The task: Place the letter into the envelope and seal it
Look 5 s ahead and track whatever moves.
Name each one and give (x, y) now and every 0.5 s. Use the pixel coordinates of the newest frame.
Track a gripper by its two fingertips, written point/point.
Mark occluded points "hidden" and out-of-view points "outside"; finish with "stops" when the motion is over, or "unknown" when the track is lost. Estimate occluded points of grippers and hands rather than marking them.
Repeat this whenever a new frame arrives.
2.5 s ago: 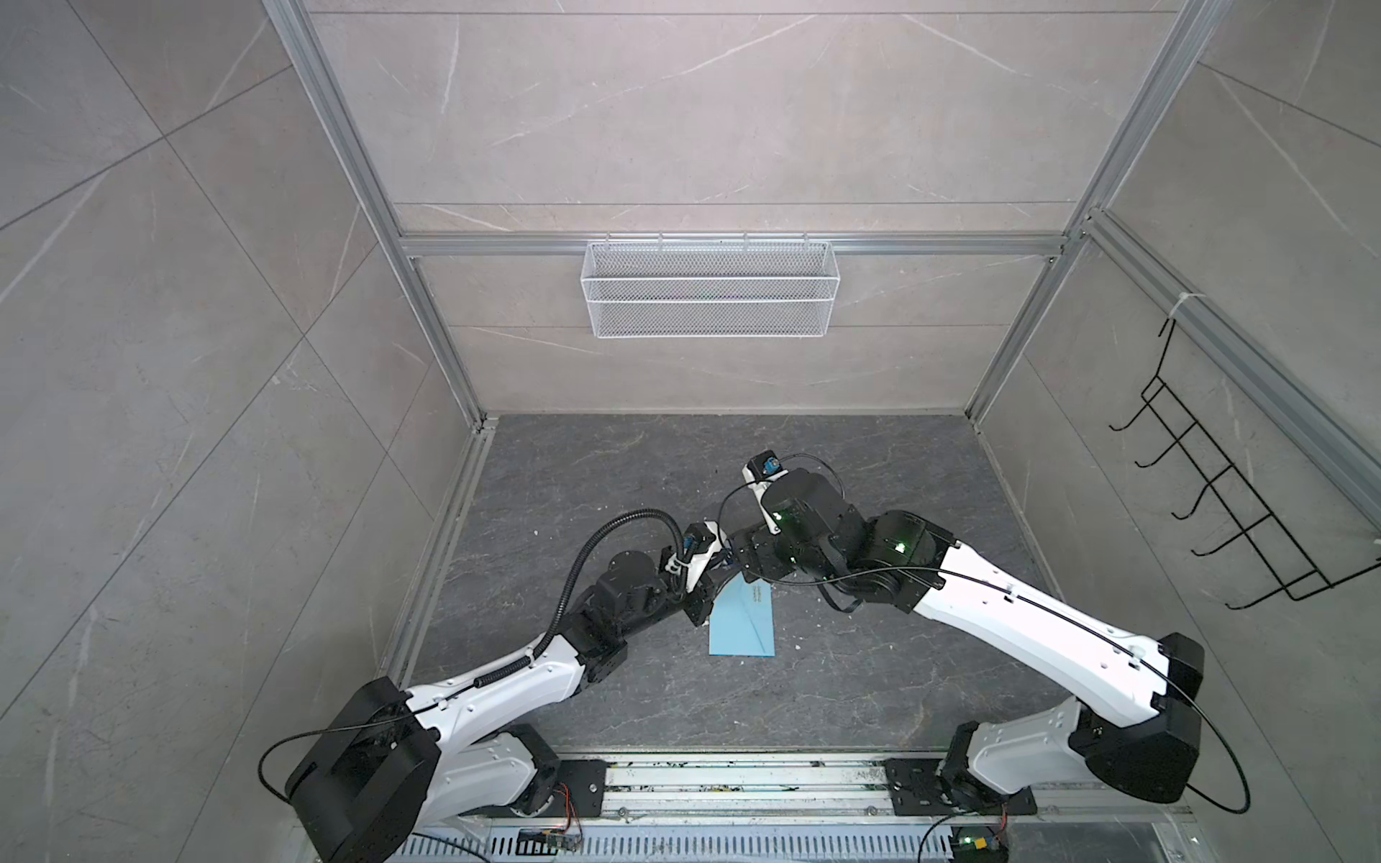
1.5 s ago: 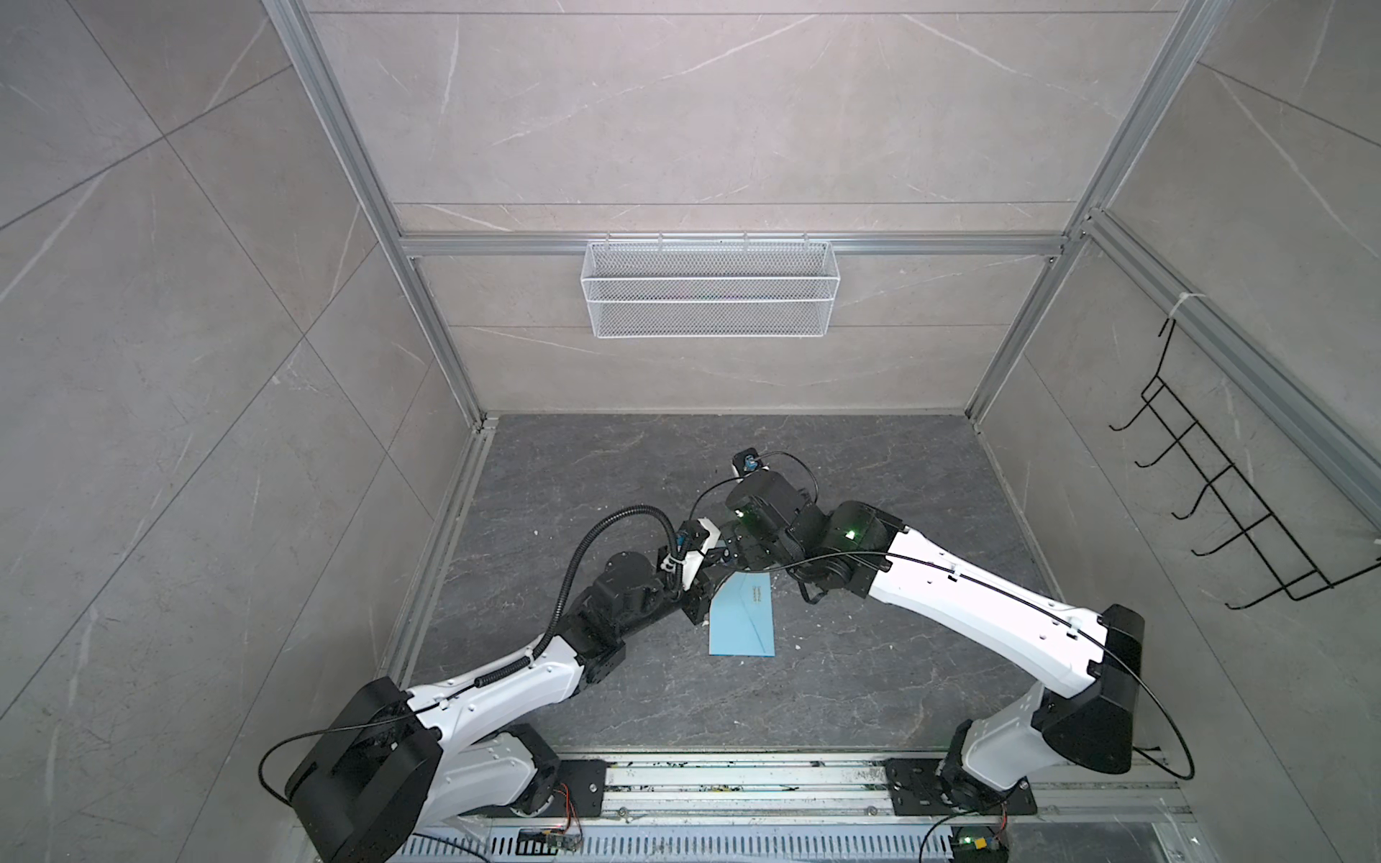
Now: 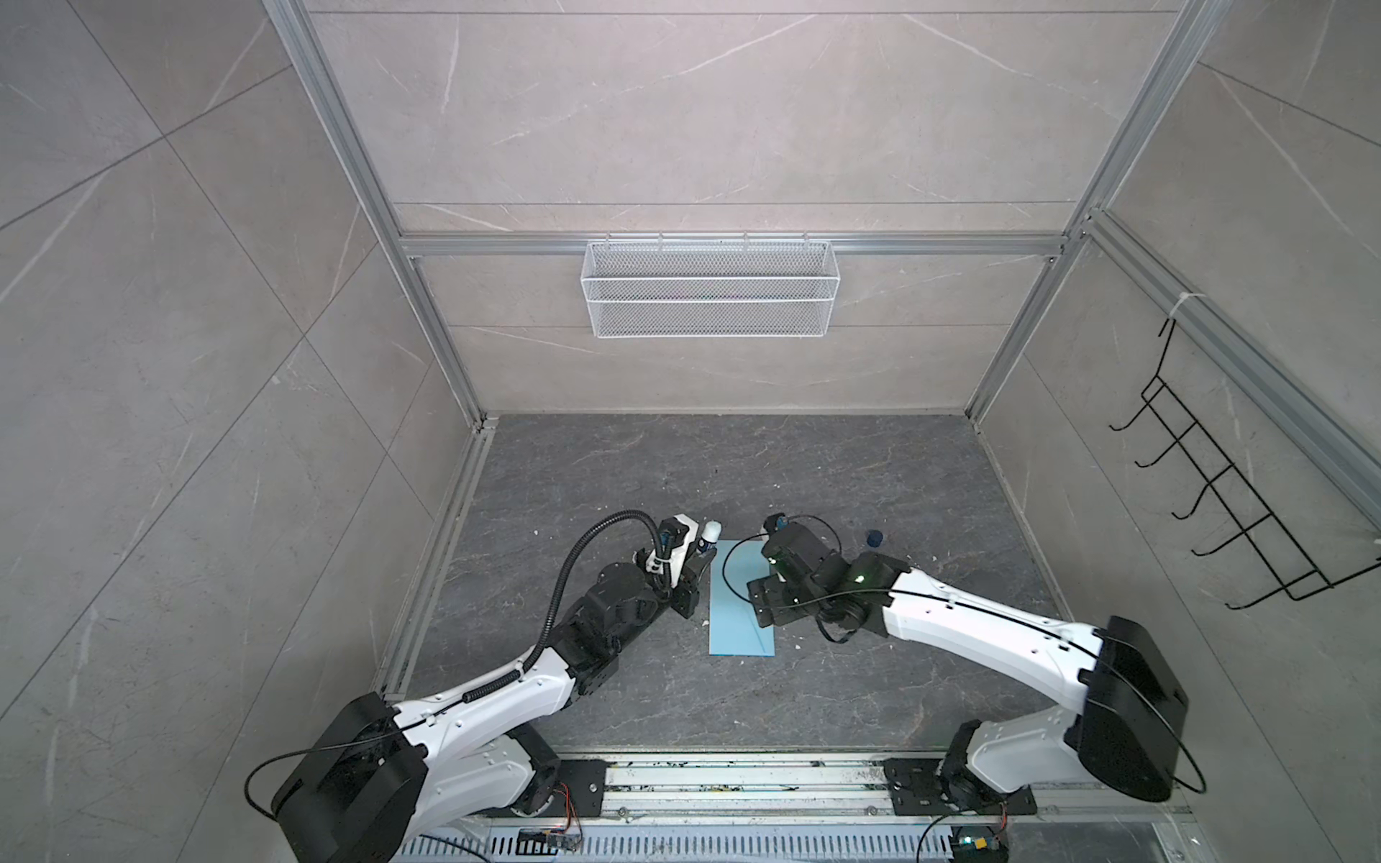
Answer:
blue and white glue stick: (706, 544) (693, 542) (691, 540) (693, 542) (695, 544) (696, 545) (705, 543) (723, 538) (734, 533) stops
left gripper: (699, 542)/(714, 550) (688, 539)/(703, 548) (687, 539)/(702, 546) (689, 540)/(704, 549) (690, 542)/(706, 550) (691, 542)/(706, 551) (700, 539)/(715, 548) (718, 529)/(731, 540) (728, 525)/(740, 536) stops
right gripper: (755, 619)/(751, 593) (736, 686)/(725, 658) (735, 676)/(724, 651) (732, 659)/(723, 637) (734, 651)/(726, 629) (737, 641)/(732, 617) (739, 617)/(739, 601) (729, 580)/(744, 572) (723, 573)/(741, 562) stops

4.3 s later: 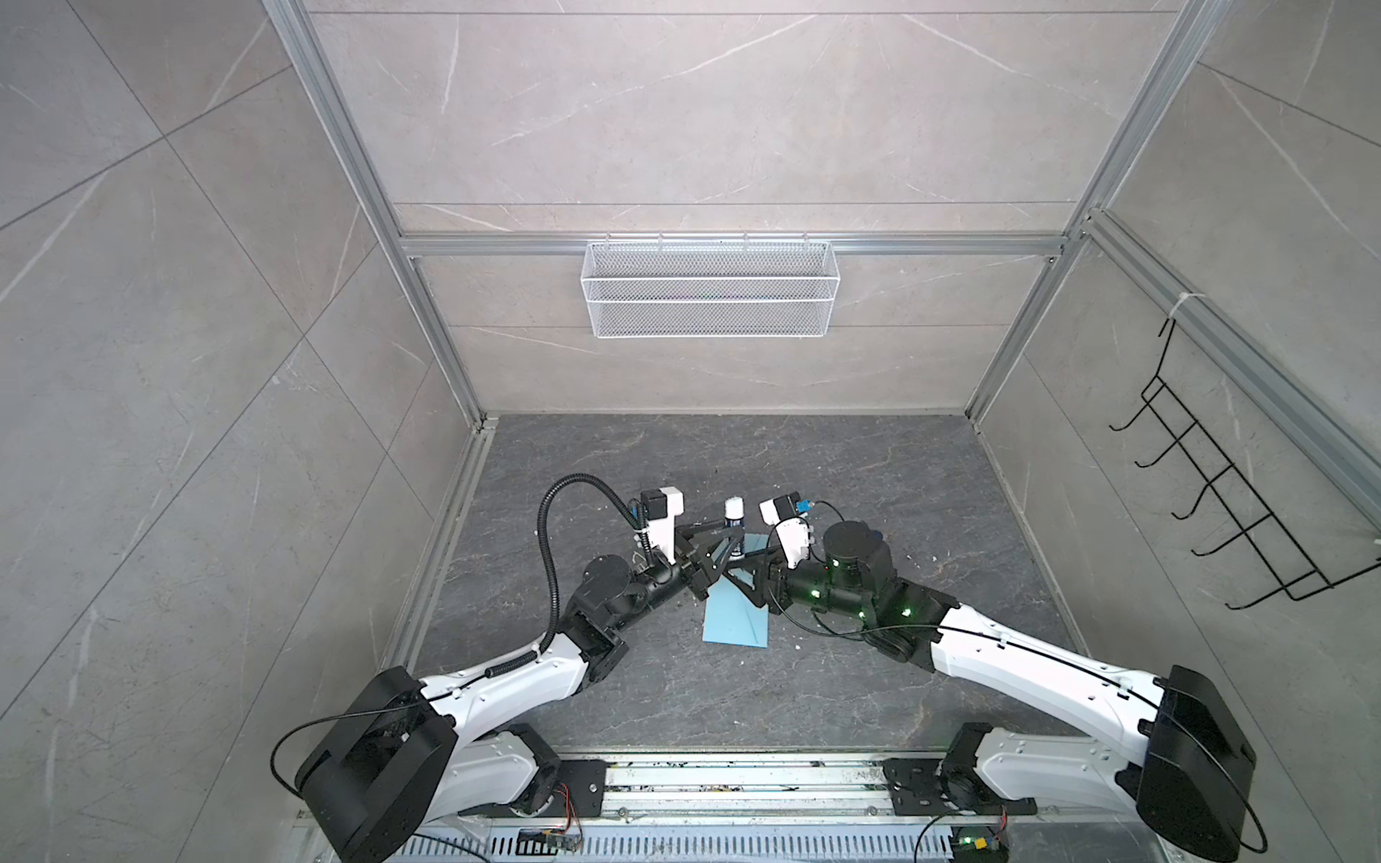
blue and white glue stick: (734, 531) (734, 530) (734, 529) (736, 529) (740, 529) (740, 529) (737, 543) (735, 557) (734, 558) (734, 551) (732, 540)
left gripper: (729, 522)/(740, 535) (729, 521)/(740, 534) (729, 521)/(740, 534) (732, 520)/(742, 533) (736, 520)/(744, 533) (736, 520)/(744, 533) (733, 534)/(742, 547) (730, 549)/(739, 562) (729, 550)/(738, 562) (729, 542)/(738, 553) (727, 531)/(736, 541)

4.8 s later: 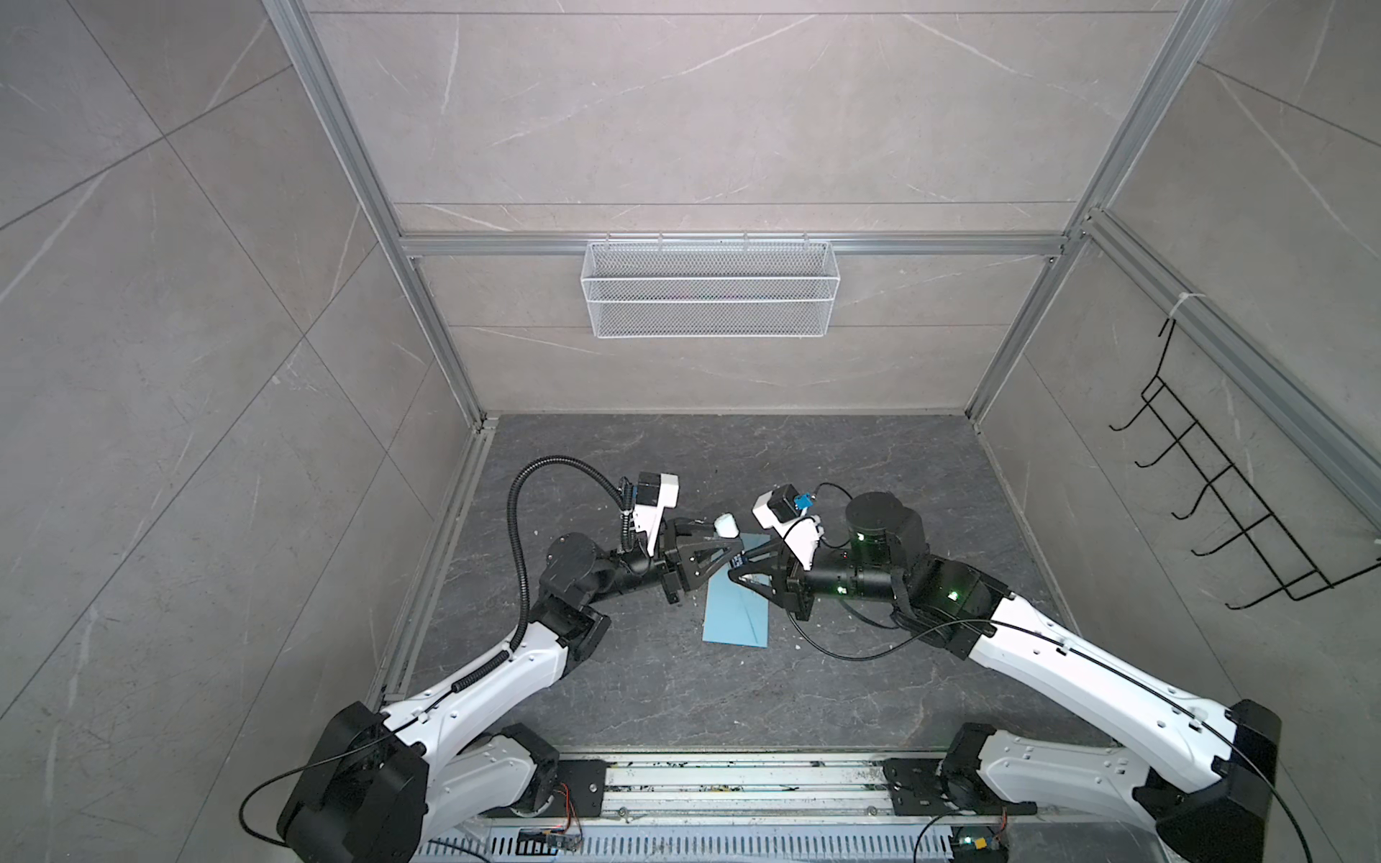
blue and white glue stick: (734, 546) (730, 531) (727, 520) (727, 520) (728, 520) (729, 518) (728, 516) (724, 510) (730, 516) (739, 524) (742, 525)
left gripper: (729, 537)/(738, 548) (723, 520)/(732, 531) (719, 507)/(727, 518) (719, 507)/(727, 518) (721, 507)/(728, 518) (723, 505)/(729, 516) (721, 505)/(729, 516) (714, 498)/(722, 509) (722, 503)/(729, 513) (732, 511)/(739, 521) (735, 512)/(744, 522)
right gripper: (727, 574)/(744, 561) (726, 571)/(748, 553) (725, 567)/(751, 544) (728, 559)/(750, 542) (731, 555)/(749, 542) (732, 551)/(749, 540) (733, 547)/(749, 536) (732, 539)/(747, 528) (740, 551)/(754, 544) (746, 566)/(762, 554) (739, 562)/(760, 542)

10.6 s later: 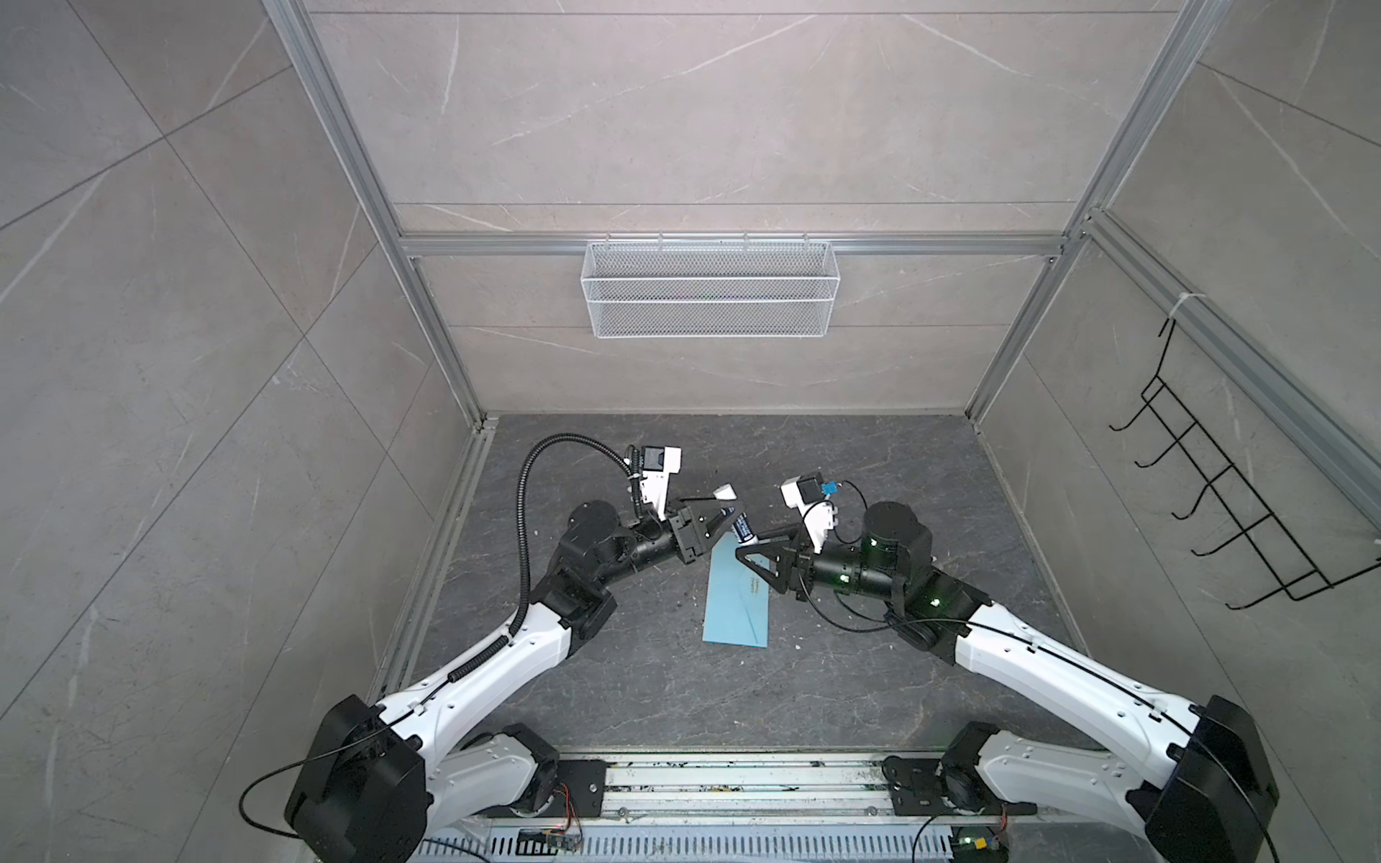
blue and white glue stick: (738, 518) (735, 515) (734, 515) (737, 518) (739, 519) (739, 519) (735, 520) (731, 522) (727, 525) (727, 540) (731, 557)
left gripper: (732, 507)/(740, 516) (729, 504)/(736, 514) (728, 504)/(735, 514) (730, 506)/(738, 517) (733, 507)/(739, 518) (734, 506)/(740, 517) (732, 507)/(739, 517) (729, 509)/(738, 520) (726, 512)/(736, 523) (728, 531)/(741, 543) (734, 552)/(749, 565)
right gripper: (736, 554)/(757, 537) (733, 548)/(753, 536) (736, 544)/(754, 532) (740, 547)/(757, 538) (738, 554)/(758, 542) (735, 553)/(757, 537) (737, 551)/(757, 544) (742, 552)/(761, 554) (747, 554)/(765, 565) (784, 552)/(792, 542) (822, 545)/(821, 511)

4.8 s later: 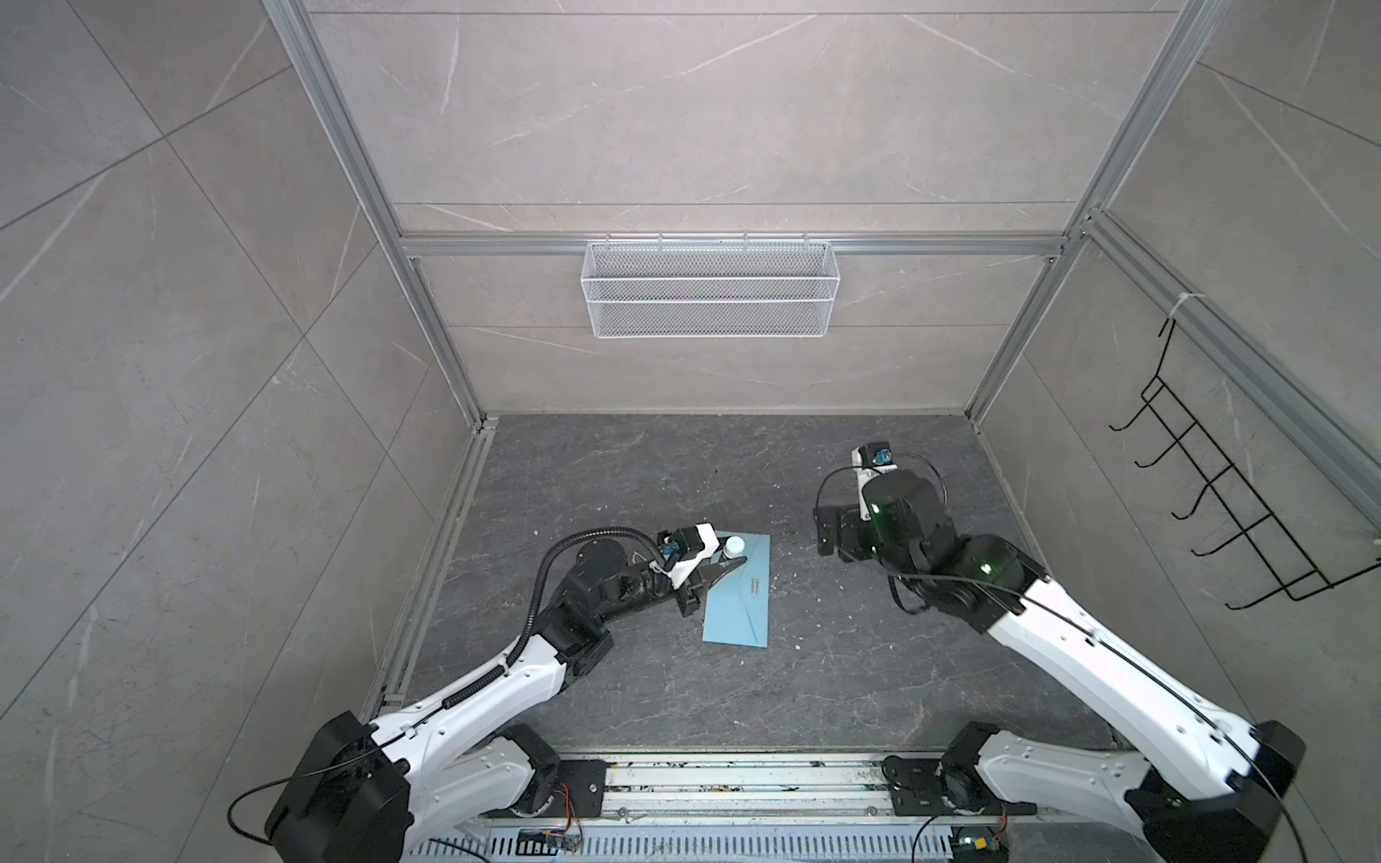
blue and white glue stick: (729, 554) (735, 560) (741, 563) (746, 566) stops
left gripper: (732, 548)/(747, 561) (739, 557)/(752, 570) (746, 563)/(758, 576) (754, 568)/(764, 582) stops
right gripper: (820, 550)/(818, 513) (825, 538)/(825, 508) (801, 549)/(803, 524) (770, 567)/(774, 546) (753, 572)/(759, 553) (749, 568)/(755, 551) (749, 565)/(755, 548) (755, 563)/(760, 546) (772, 556)/(769, 531) (813, 539)/(805, 506) (850, 522)/(848, 488)

